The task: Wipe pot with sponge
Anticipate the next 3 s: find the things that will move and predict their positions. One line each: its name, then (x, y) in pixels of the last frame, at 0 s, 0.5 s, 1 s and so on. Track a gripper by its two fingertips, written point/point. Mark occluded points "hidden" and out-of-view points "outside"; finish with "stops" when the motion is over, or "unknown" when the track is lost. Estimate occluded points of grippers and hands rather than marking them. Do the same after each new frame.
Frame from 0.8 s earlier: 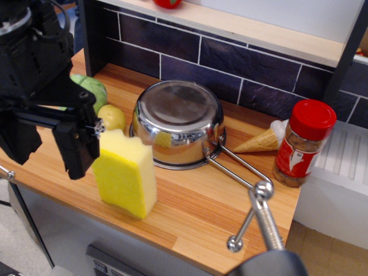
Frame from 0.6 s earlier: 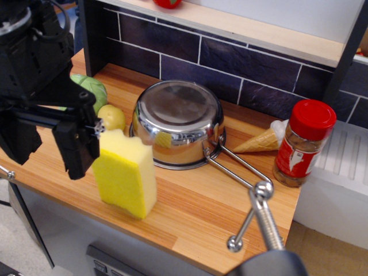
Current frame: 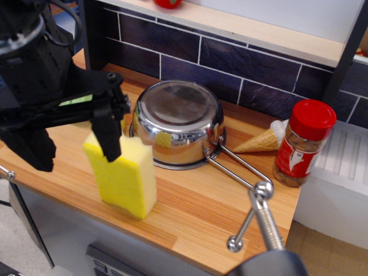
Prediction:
yellow sponge: (122, 173) (122, 173) (129, 169) (146, 130) (163, 90) (173, 77) (177, 81)
black robot gripper: (46, 170)/(113, 159) (78, 174)/(136, 149) (105, 168)/(155, 139) (133, 121)/(167, 98) (160, 73)/(179, 58) (175, 55)/(186, 42) (181, 57)/(190, 44)

